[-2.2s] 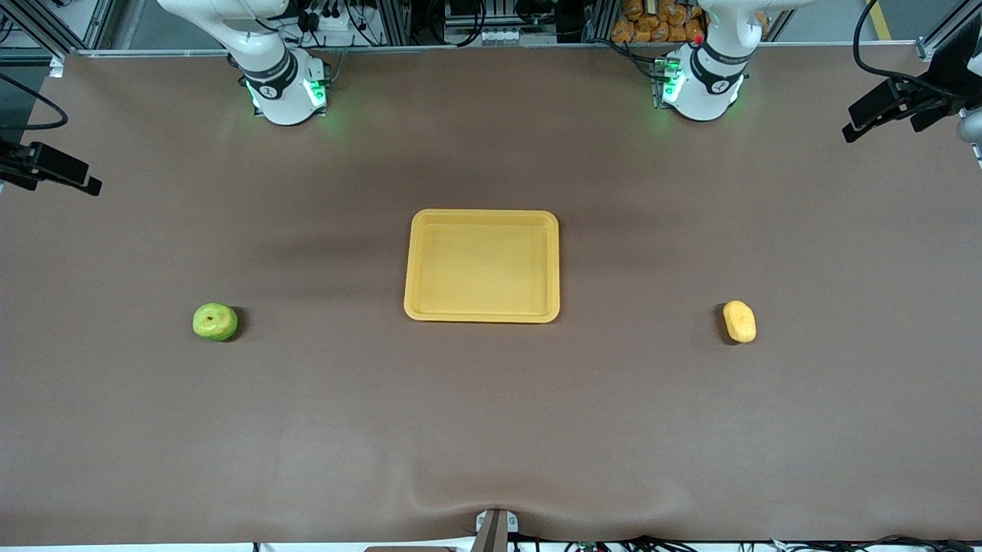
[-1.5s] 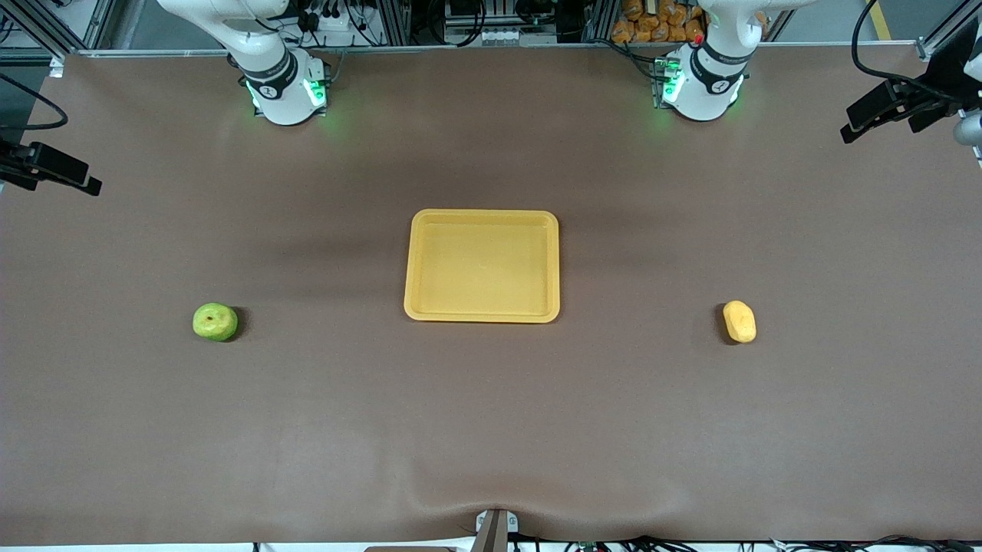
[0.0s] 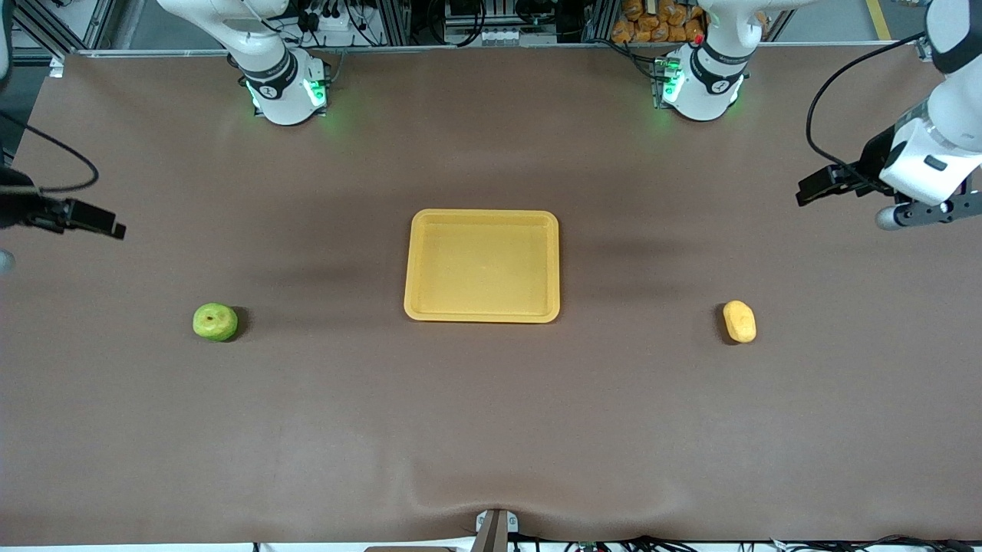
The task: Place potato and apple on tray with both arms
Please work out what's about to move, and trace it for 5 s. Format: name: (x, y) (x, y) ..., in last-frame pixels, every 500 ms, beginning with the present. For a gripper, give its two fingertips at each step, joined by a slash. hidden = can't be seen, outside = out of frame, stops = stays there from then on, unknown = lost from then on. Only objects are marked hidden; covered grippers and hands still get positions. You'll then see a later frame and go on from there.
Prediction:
green apple: (215, 322) (215, 322) (215, 322) (215, 322) (215, 322) (215, 322) (215, 322) (234, 312) (257, 301) (279, 290) (359, 266)
robot's left gripper: (805, 205)/(859, 194) (778, 233)/(826, 222) (760, 248)/(808, 238) (756, 276)/(798, 266) (749, 294)/(790, 284) (742, 308)/(781, 298) (736, 316)/(773, 306) (734, 322)/(770, 312) (730, 326)/(765, 316) (726, 327)/(761, 317) (728, 330)/(757, 321)
robot's right gripper: (68, 230)/(123, 235) (124, 274)/(171, 279) (145, 302)/(187, 310) (147, 321)/(191, 321) (164, 333)/(207, 328) (188, 329)/(229, 323) (192, 326)/(233, 320) (196, 323)/(232, 316) (208, 315)/(245, 307) (259, 293)/(298, 289) (342, 264)/(382, 265)

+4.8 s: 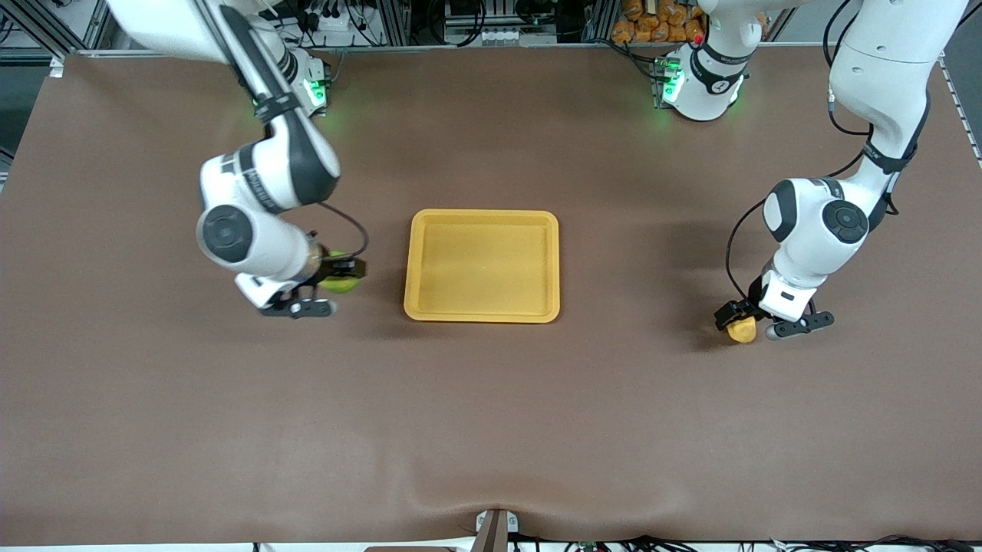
green apple: (338, 271) (386, 260) (425, 253) (438, 253) stops
yellow potato: (740, 320) (738, 324) (737, 325) (712, 312) (656, 301) (585, 291) (551, 282) (536, 276) stops
robot's left gripper: (726, 329)/(761, 319) (732, 330)/(752, 325) (731, 333)/(753, 327) (709, 318)/(733, 314) (648, 307)/(673, 300) (574, 297)/(597, 289) (534, 285)/(558, 279) (523, 279)/(546, 274) stops
robot's right gripper: (318, 273)/(358, 273) (367, 255)/(406, 257) (405, 248)/(442, 250) (424, 250)/(459, 255) (421, 253)/(456, 259) (414, 255)/(453, 261) (337, 266)/(381, 272) (251, 273)/(296, 280) (137, 247)/(183, 251) (71, 206)/(125, 209) (37, 188)/(93, 193)

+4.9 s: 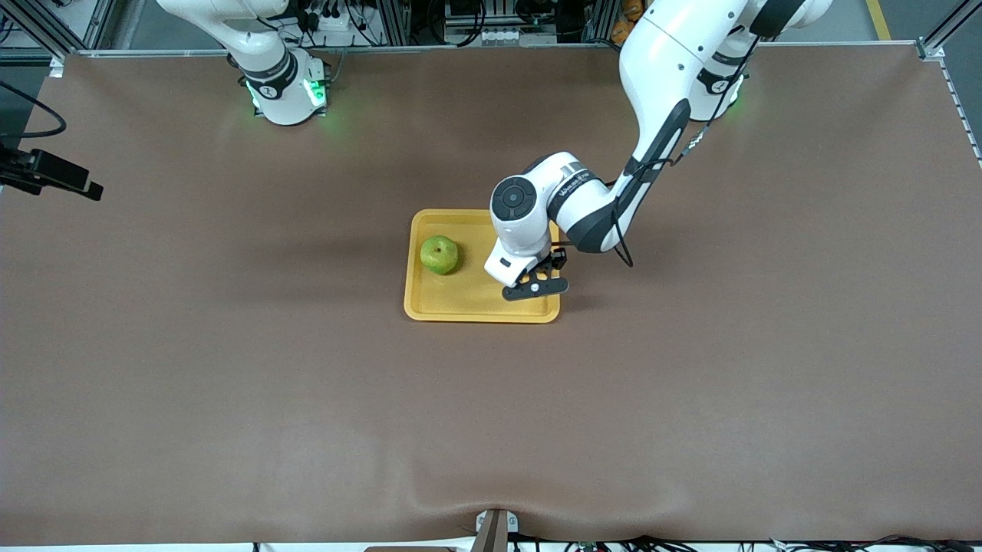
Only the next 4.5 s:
robot's left gripper: (526, 279)/(549, 275) (530, 282)/(553, 278) (524, 284)/(561, 276) (529, 285)/(571, 274) (586, 278)/(636, 267) (670, 255)/(727, 241) (781, 225)/(846, 210) (825, 213)/(896, 202) (862, 188)/(934, 181) (838, 152)/(907, 147)
robot's right gripper: (43, 189)/(99, 194) (29, 186)/(85, 190) (33, 184)/(95, 188) (29, 176)/(93, 180) (18, 174)/(76, 179) (7, 163)/(68, 167) stops

